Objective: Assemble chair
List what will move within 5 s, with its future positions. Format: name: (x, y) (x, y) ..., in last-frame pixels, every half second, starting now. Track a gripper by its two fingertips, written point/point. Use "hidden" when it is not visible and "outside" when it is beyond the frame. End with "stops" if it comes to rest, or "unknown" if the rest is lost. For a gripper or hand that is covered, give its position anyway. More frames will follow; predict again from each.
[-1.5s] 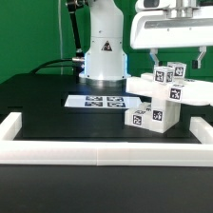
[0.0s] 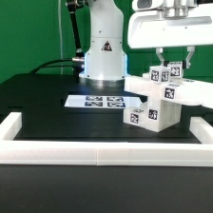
white tagged cube nut: (175, 70) (176, 70) (177, 70) (179, 71) (179, 71) (179, 71) (179, 71) (179, 71) (180, 71) (181, 71) (182, 71)
gripper: (169, 69)/(182, 68) (170, 68)/(183, 68) (172, 68)/(182, 68) (168, 69)/(190, 68) (164, 70)/(195, 69) (166, 70)/(197, 69) (166, 70)/(193, 69) (173, 70)/(186, 69) (173, 69)/(187, 69) (174, 70)/(187, 69) (169, 70)/(193, 69)

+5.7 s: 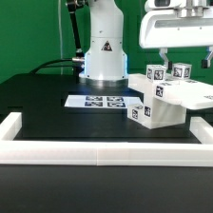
gripper: (172, 69)/(202, 68) (172, 69)/(196, 68) (179, 69)/(189, 68) (178, 69)/(190, 68) (178, 69)/(191, 69) (178, 69)/(191, 69) (177, 69)/(194, 69) (172, 69)/(203, 68) (174, 69)/(202, 68) (175, 69)/(199, 68) (180, 69)/(195, 68)

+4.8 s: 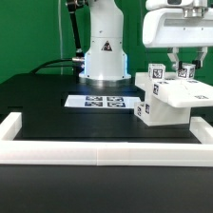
gripper: (180, 69)/(194, 68) (181, 69)/(194, 68) (181, 69)/(194, 68) (181, 69)/(195, 68) (176, 69)/(200, 68) (177, 68)/(205, 67) (178, 69)/(197, 68) (179, 70)/(193, 68) (183, 69)/(189, 69) (182, 69)/(191, 68) (182, 68)/(194, 68)

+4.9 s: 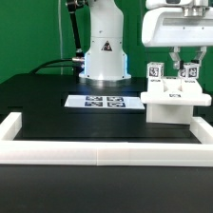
white chair assembly: (172, 94) (169, 93) (169, 93) (168, 94) stops
gripper: (182, 68)/(193, 68) (182, 68)/(195, 68) (182, 68)/(195, 68) (180, 68)/(193, 68) (176, 68)/(204, 67) (182, 66)/(205, 66) (188, 64)/(201, 65) (192, 64)/(191, 66) (193, 69)/(184, 70) (189, 70)/(184, 70) (189, 70)/(185, 70)

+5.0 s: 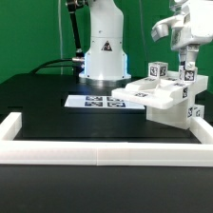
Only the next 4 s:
white chair assembly: (168, 96) (168, 95) (169, 95) (172, 94) (175, 94) (176, 95) (174, 98) (172, 101) (171, 103)
white tagged cube nut: (188, 74) (188, 74) (188, 74) (189, 74) (187, 74) (182, 75) (180, 77) (178, 79) (177, 81)
gripper: (189, 70)/(185, 70) (187, 70)/(187, 70) (184, 70)/(190, 70) (182, 69)/(192, 70) (183, 70)/(197, 70) (174, 69)/(201, 69) (165, 61)/(195, 61) (168, 50)/(198, 50) (167, 50)/(198, 51)

